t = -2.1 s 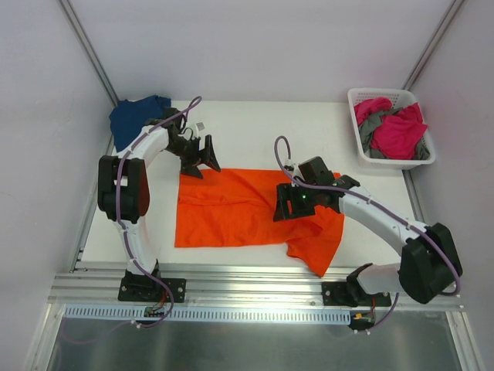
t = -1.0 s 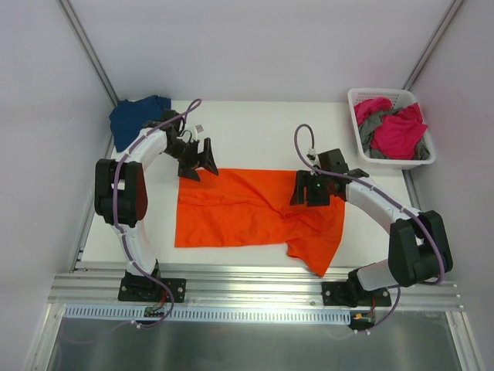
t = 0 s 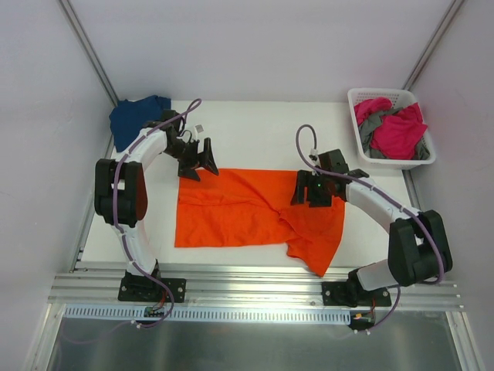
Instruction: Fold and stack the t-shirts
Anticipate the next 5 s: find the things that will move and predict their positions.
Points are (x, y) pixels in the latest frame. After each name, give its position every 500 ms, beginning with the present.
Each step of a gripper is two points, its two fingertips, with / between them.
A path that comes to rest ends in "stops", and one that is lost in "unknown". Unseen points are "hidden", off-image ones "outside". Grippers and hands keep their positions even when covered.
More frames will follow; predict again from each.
orange t-shirt: (263, 212) (264, 204) (263, 193) (260, 179) (258, 176) stops
robot's left gripper: (200, 179)/(218, 174) (202, 185)/(220, 178) (203, 172)/(221, 165) (200, 158)/(219, 152) (197, 156)/(217, 152) (181, 177)/(204, 175) (175, 204)/(197, 198) (173, 201)/(194, 194) (172, 200)/(193, 192) (172, 200)/(189, 193) (176, 209)/(184, 206)
robot's right gripper: (292, 203)/(309, 205) (294, 193)/(312, 197) (292, 171)/(309, 175) (288, 159)/(305, 164) (289, 160)/(310, 163) (297, 193)/(320, 195) (302, 225)/(323, 228) (303, 226)/(318, 228) (308, 226)/(309, 227) stops

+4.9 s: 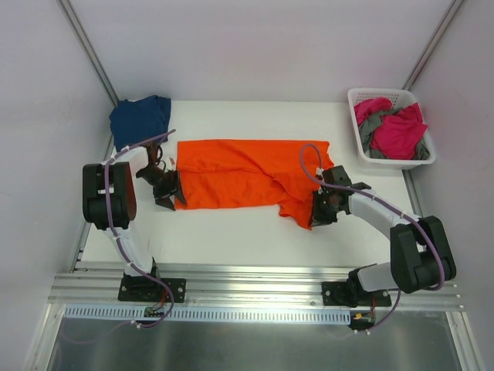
orange t-shirt: (256, 176) (256, 176) (256, 175) (255, 172) (255, 165) (253, 162) (252, 158) (251, 157) (249, 153) (248, 149) (246, 149)
robot's left gripper: (175, 209)/(185, 205) (179, 208)/(181, 207) (179, 203)/(179, 203) (177, 187)/(178, 187) (176, 173)/(176, 173) (176, 164)/(177, 164) (179, 154)/(180, 154) (181, 155)/(181, 155) (177, 152)/(178, 152) (174, 151)/(174, 151) (160, 150)/(184, 147)
robot's right gripper: (309, 224)/(310, 224) (310, 223)/(310, 223) (310, 221)/(310, 221) (314, 202)/(314, 202) (320, 184)/(320, 184) (320, 168)/(320, 168) (317, 151)/(317, 151) (316, 149)/(316, 149) (316, 146)/(316, 146) (314, 142)/(314, 142) (303, 141)/(325, 145)

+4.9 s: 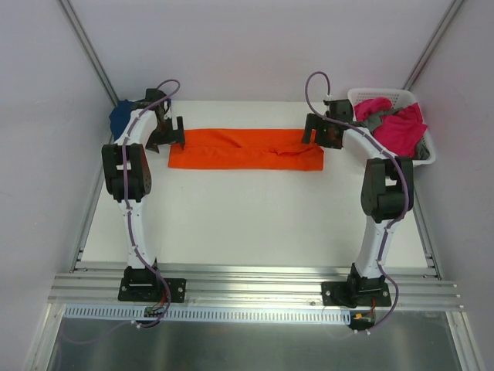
orange t-shirt: (246, 149) (246, 149) (246, 149) (246, 149) (246, 149) (246, 149) (246, 149) (246, 149) (246, 155) (247, 165) (248, 175)
robot's left gripper: (159, 151)/(183, 148) (179, 139)/(203, 137) (187, 155)/(209, 152) (189, 156)/(211, 153) (189, 156)/(211, 154) (186, 152)/(209, 150) (184, 141)/(206, 139) (183, 147)/(204, 145) (184, 170)/(206, 166) (200, 202)/(222, 199) (219, 220)/(242, 222)
robot's right gripper: (303, 141)/(324, 145) (295, 142)/(316, 146) (270, 149)/(290, 152) (265, 145)/(285, 148) (269, 124)/(289, 127) (272, 137)/(292, 142) (274, 143)/(294, 148) (275, 144)/(294, 149) (278, 134)/(296, 141) (273, 126)/(290, 134) (260, 124)/(276, 132)

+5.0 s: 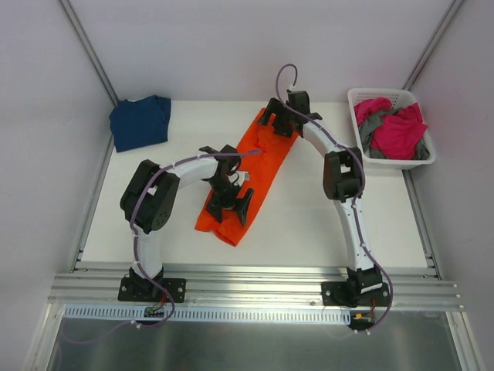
orange t-shirt: (249, 175) (251, 182) (253, 184) stops
robot's left gripper: (222, 222)/(244, 225) (238, 234)/(260, 241) (244, 241)/(265, 249) (253, 240)/(274, 249) (244, 215)/(263, 232) (205, 177)/(221, 184) (207, 218)/(218, 220) (212, 229)/(223, 229) (216, 232)/(226, 230) (216, 235)/(226, 233) (219, 237)/(229, 235)
robot's right gripper: (257, 124)/(274, 132) (247, 125)/(263, 133) (246, 124)/(262, 132) (246, 124)/(261, 132) (253, 121)/(270, 127) (276, 156)/(297, 161) (283, 226)/(302, 226) (279, 236)/(291, 237) (270, 237)/(280, 237) (274, 244)/(285, 245) (275, 247)/(285, 248)

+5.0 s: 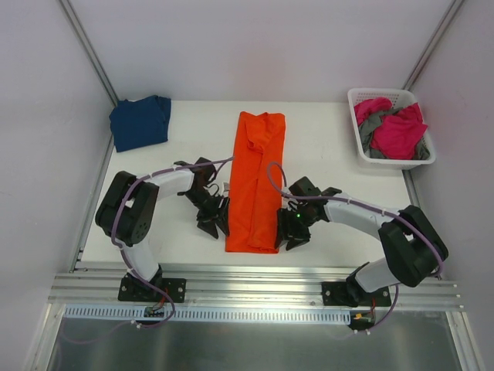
orange t-shirt: (256, 184) (256, 184) (256, 184) (257, 184) (258, 181) (258, 174) (258, 172) (258, 170) (259, 168) (261, 161) (259, 158)
robot's left gripper: (219, 237)/(229, 235) (222, 241)/(231, 238) (223, 245)/(230, 243) (229, 248)/(232, 248) (231, 245)/(231, 245) (234, 226)/(234, 226) (227, 220)/(228, 220) (225, 218)/(226, 218) (232, 196)/(232, 196) (241, 172)/(241, 172) (239, 163)/(239, 163)
robot's right gripper: (275, 247)/(286, 248) (273, 246)/(283, 247) (270, 243)/(279, 245) (272, 244)/(276, 245) (274, 242)/(274, 242) (272, 227)/(272, 227) (275, 221)/(275, 221) (279, 221)/(279, 221) (278, 203)/(278, 203) (282, 175)/(282, 175) (282, 172)/(282, 172)

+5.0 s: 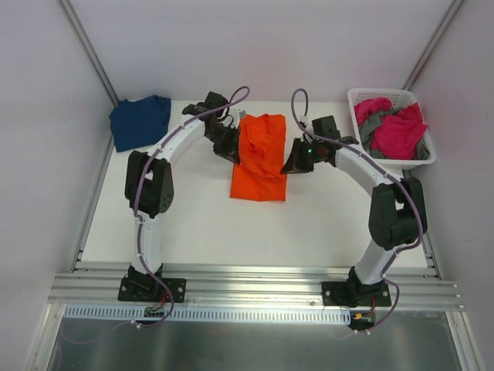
orange t-shirt: (259, 158) (259, 156) (257, 154) (255, 152) (255, 152) (255, 152) (254, 149) stops
robot's left gripper: (239, 163)/(239, 163) (236, 162)/(237, 162) (235, 162)/(235, 162) (233, 160)/(234, 160) (215, 155)/(237, 155) (207, 144)/(231, 146) (204, 147)/(228, 149) (202, 148)/(226, 149) stops
robot's right gripper: (282, 172)/(282, 172) (276, 162)/(276, 162) (278, 165)/(278, 165) (276, 162)/(278, 163) (271, 150)/(290, 154) (253, 164)/(271, 168) (253, 173)/(271, 178) (254, 142)/(273, 146) (258, 135)/(277, 139) (251, 139)/(270, 144) (248, 140)/(266, 145)

